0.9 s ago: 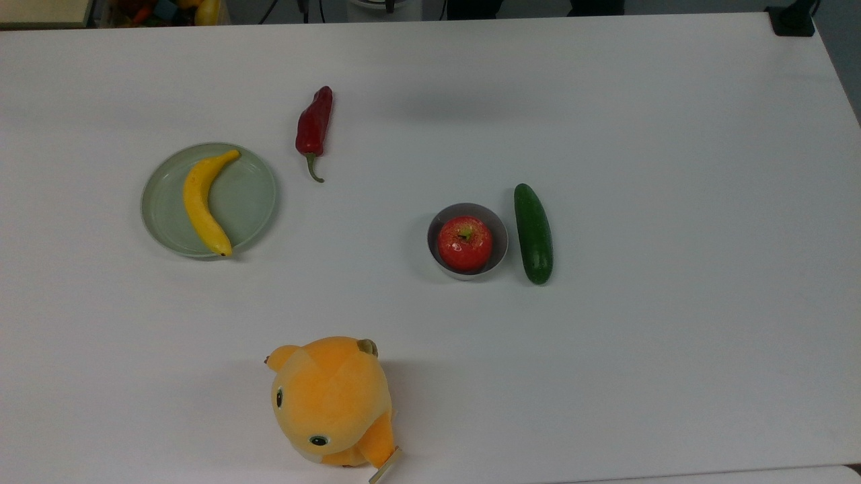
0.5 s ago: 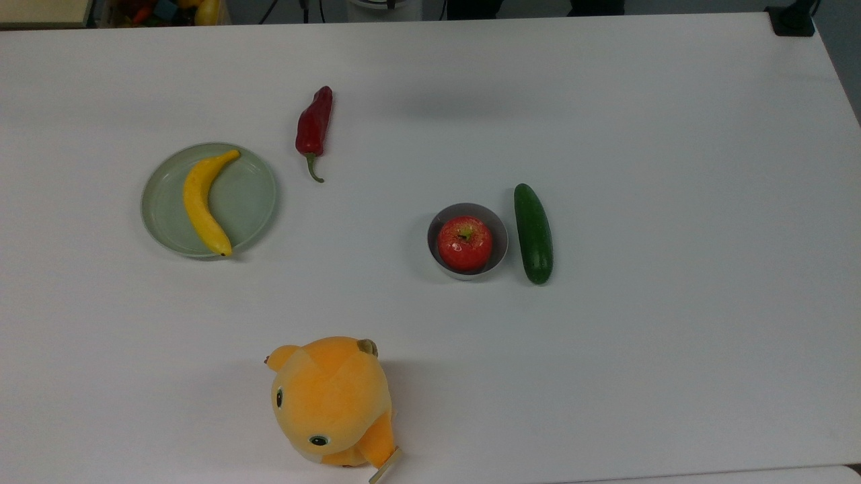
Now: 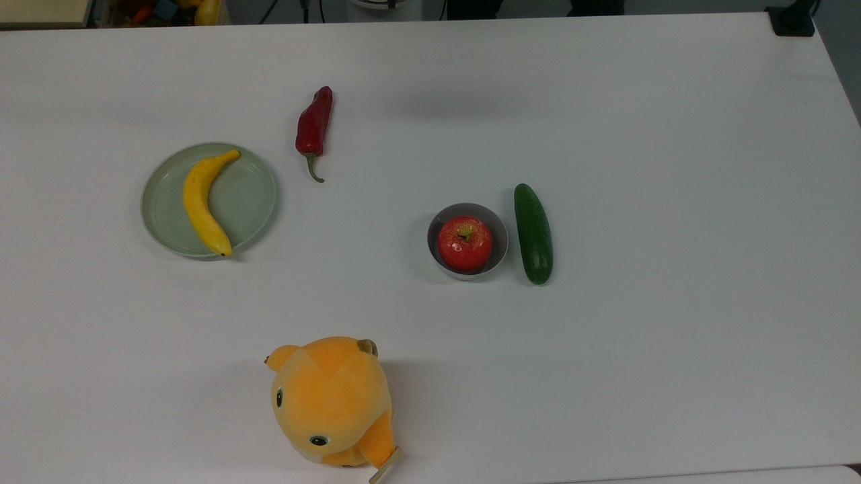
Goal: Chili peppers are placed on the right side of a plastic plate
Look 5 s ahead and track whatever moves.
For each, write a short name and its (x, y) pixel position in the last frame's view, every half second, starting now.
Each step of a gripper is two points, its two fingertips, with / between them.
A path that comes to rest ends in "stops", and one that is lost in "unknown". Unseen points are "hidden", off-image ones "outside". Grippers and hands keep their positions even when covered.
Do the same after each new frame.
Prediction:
red chili pepper: (313, 128) (313, 128) (313, 128) (313, 128) (313, 128) (313, 128) (308, 128) (307, 128) (300, 117) (279, 97) (187, 139)
gripper: outside (304, 6)/(379, 6) (286, 36)/(352, 31) (282, 66)/(339, 63) (280, 96)/(333, 96) (275, 115)/(327, 117) (293, 121)/(318, 122) (295, 121)/(317, 122) (288, 110)/(311, 110) (264, 86)/(290, 86) (171, 137)/(197, 138)

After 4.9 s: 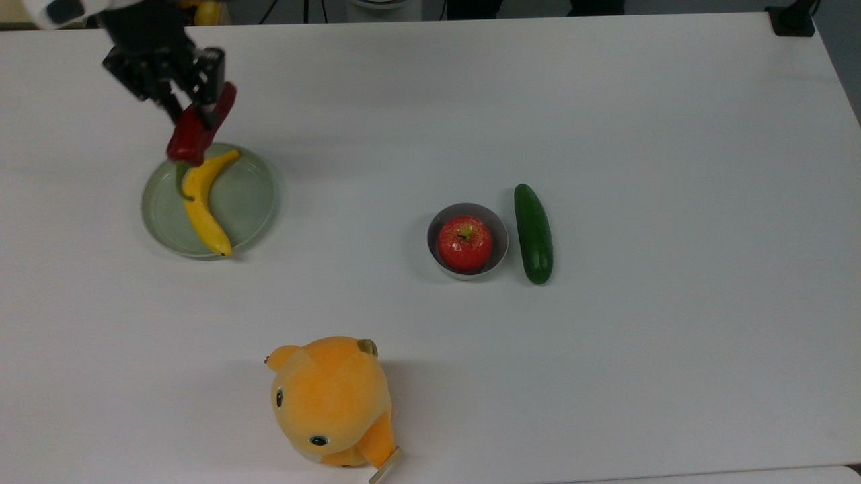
red chili pepper: (196, 133) (125, 180) (100, 203) (100, 210) stops
gripper: (181, 125)/(208, 126) (113, 176)/(139, 174) (86, 200)/(111, 197) (87, 210)/(113, 206) (60, 206)/(120, 197) (26, 164)/(92, 169) (57, 53)/(121, 66) outside outside outside (310, 14)/(386, 15)

